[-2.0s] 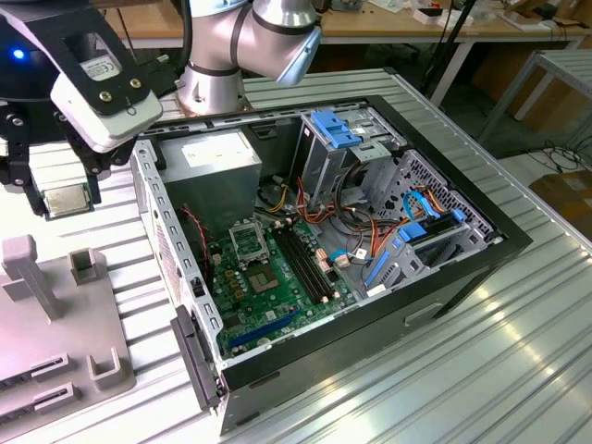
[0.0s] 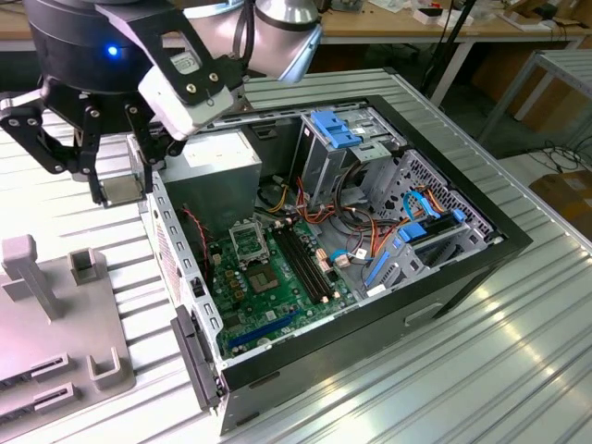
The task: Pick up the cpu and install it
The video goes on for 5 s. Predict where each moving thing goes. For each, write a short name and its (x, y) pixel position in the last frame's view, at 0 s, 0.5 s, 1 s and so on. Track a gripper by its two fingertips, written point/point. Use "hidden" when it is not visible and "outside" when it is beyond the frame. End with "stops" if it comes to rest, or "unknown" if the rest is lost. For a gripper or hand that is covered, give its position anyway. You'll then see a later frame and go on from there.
silver square CPU chip: (122, 191) (134, 188) (146, 185) (159, 183) (169, 181) (180, 179) (191, 177) (202, 175) (213, 172) (224, 171) (232, 169)
gripper: (145, 186)/(103, 194) (156, 184)/(114, 192) (167, 182)/(126, 190) (179, 180)/(140, 187) (187, 178)/(149, 185) (198, 176)/(161, 183) (208, 174)/(171, 181) (218, 173)/(182, 179) (230, 170)/(196, 176) (239, 169)/(205, 175) (248, 167)/(215, 173)

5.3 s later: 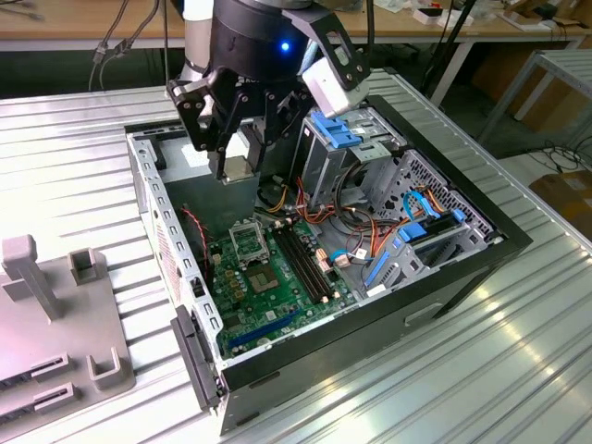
silver square CPU chip: (238, 168) (245, 167) (252, 166) (257, 166) stops
gripper: (253, 167)/(220, 173) (260, 166)/(228, 171) (266, 165)/(235, 170) (270, 164)/(239, 170) (270, 164)/(239, 170) (270, 164)/(239, 170) (270, 164)/(240, 171) stops

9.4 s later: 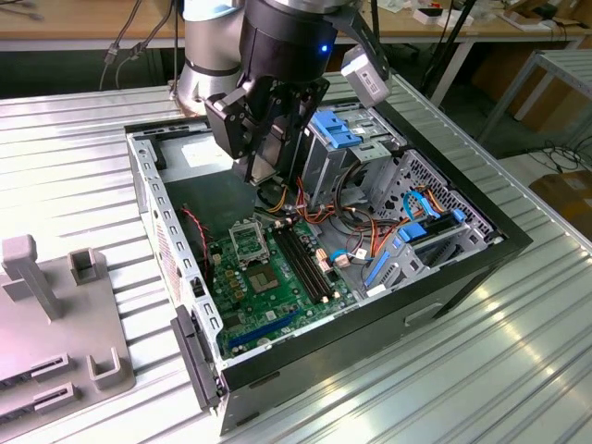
gripper: (268, 164)/(243, 176) (268, 164)/(243, 176) (268, 164)/(243, 176) (269, 165)/(242, 176) (269, 167)/(241, 176) (270, 170)/(240, 176) (270, 171)/(239, 176) (270, 171)/(239, 176) (270, 171)/(239, 177) (270, 175)/(240, 181) (270, 179)/(240, 185)

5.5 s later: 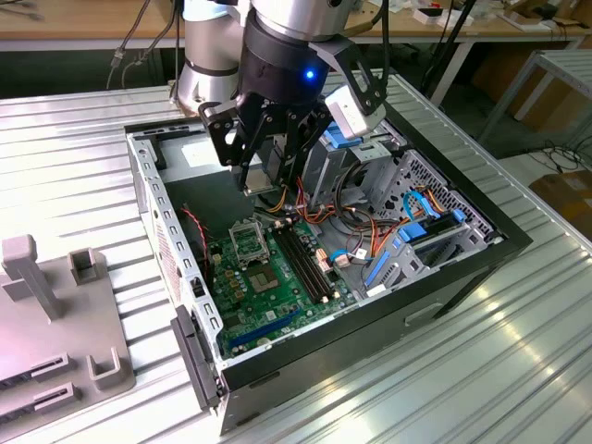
silver square CPU chip: (256, 181) (256, 181) (257, 184) (259, 192) (260, 199) (262, 205) (262, 206) (261, 211) (263, 217) (269, 223) (270, 230)
gripper: (270, 179)/(240, 185) (270, 179)/(240, 185) (270, 179)/(240, 185) (274, 201)/(247, 209) (273, 203)/(247, 210) (273, 203)/(247, 210) (273, 203)/(247, 211) (273, 210)/(247, 217) (275, 217)/(248, 224) (281, 223)/(255, 230) (285, 227)/(260, 234)

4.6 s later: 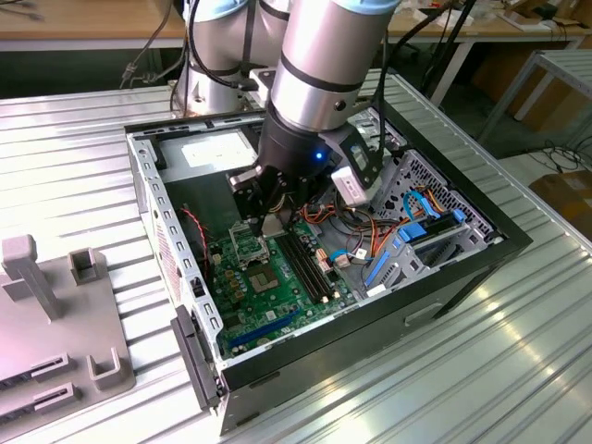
silver square CPU chip: (270, 225) (270, 231) (270, 237) (269, 243) (269, 249) (268, 256) (267, 264) (265, 271) (265, 274) stops
gripper: (283, 224)/(257, 231) (285, 229)/(260, 235) (284, 237)/(260, 245) (282, 243)/(258, 250) (282, 249)/(257, 256) (278, 255)/(254, 262) (277, 259)/(253, 266) (276, 269)/(253, 276) stops

